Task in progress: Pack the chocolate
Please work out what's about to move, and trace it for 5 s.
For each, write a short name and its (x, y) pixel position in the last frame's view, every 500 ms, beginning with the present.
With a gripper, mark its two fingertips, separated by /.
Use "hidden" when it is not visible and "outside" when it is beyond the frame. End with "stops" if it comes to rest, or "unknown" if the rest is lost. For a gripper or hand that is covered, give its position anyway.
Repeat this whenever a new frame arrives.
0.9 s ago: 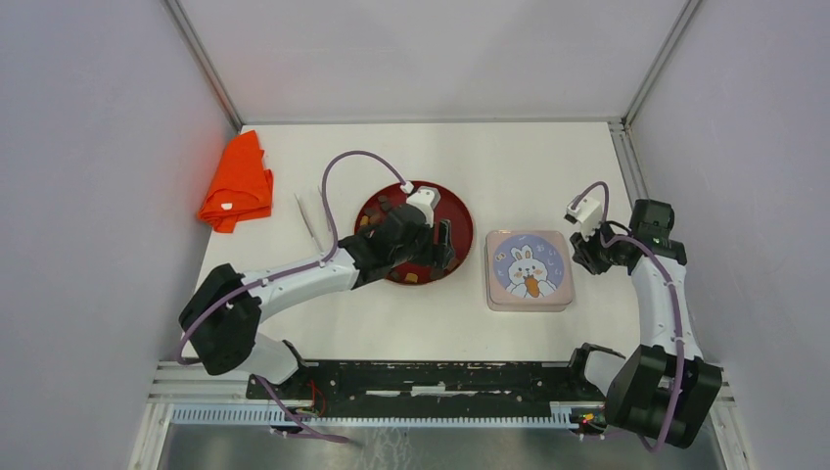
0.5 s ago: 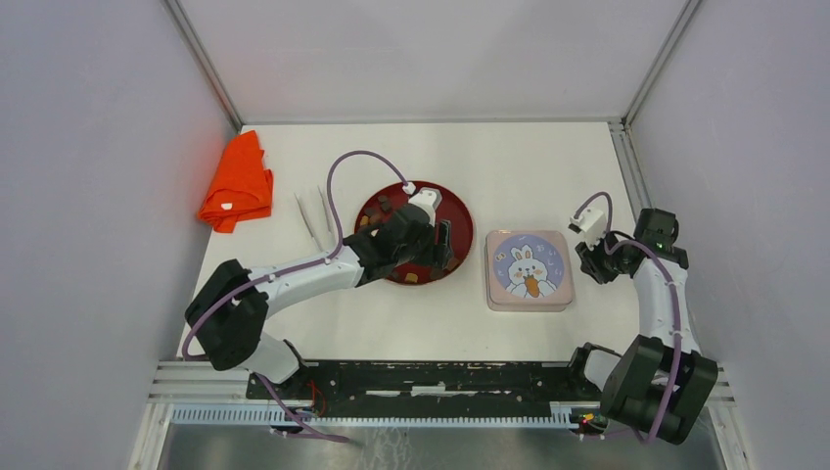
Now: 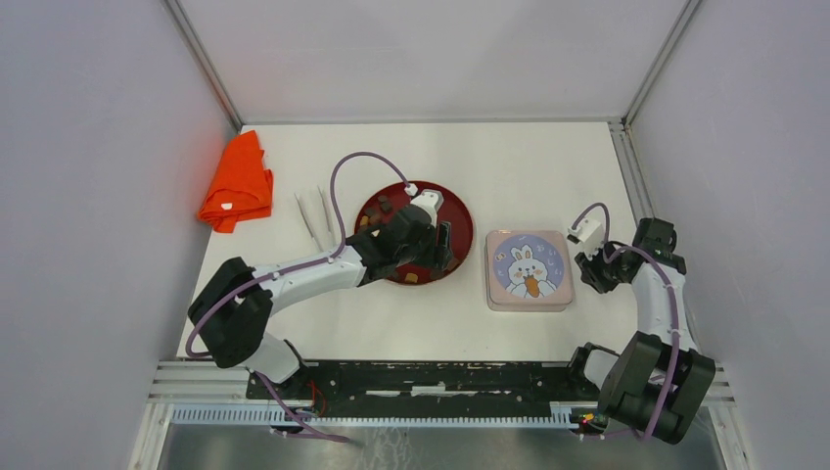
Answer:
robot's left gripper: (430, 250)/(451, 255) (437, 246)/(458, 252) (456, 240)/(477, 244) (480, 228)/(495, 231) (503, 224)/(504, 224) (468, 243)/(470, 243) (438, 234)/(444, 235) (452, 248)/(454, 249) (464, 288)/(465, 288) (509, 290)/(509, 290) (480, 257)/(482, 258)
robot's right gripper: (582, 278)/(588, 272) (579, 286)/(583, 279) (571, 290)/(575, 284) (581, 233)/(584, 226) (543, 233)/(543, 232) (508, 215)/(508, 214) (496, 237)/(496, 237) (568, 224)/(573, 220) (565, 265)/(566, 264) (551, 214)/(552, 213) (550, 202)/(553, 198)

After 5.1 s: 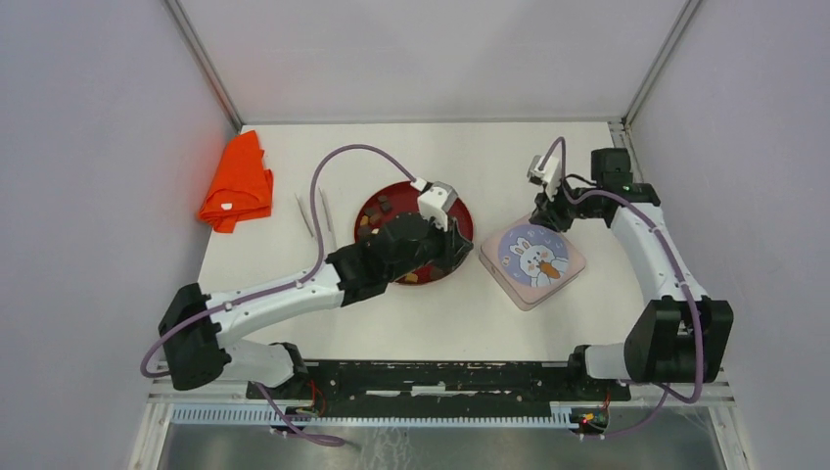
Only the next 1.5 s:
robot's left gripper: (467, 242)/(472, 244) (438, 255)/(452, 262) (419, 146)/(454, 159) (364, 130)/(402, 143)
robot's right gripper: (531, 219)/(533, 214) (531, 235)/(536, 228) (559, 162)/(596, 126) (576, 121)/(628, 83)

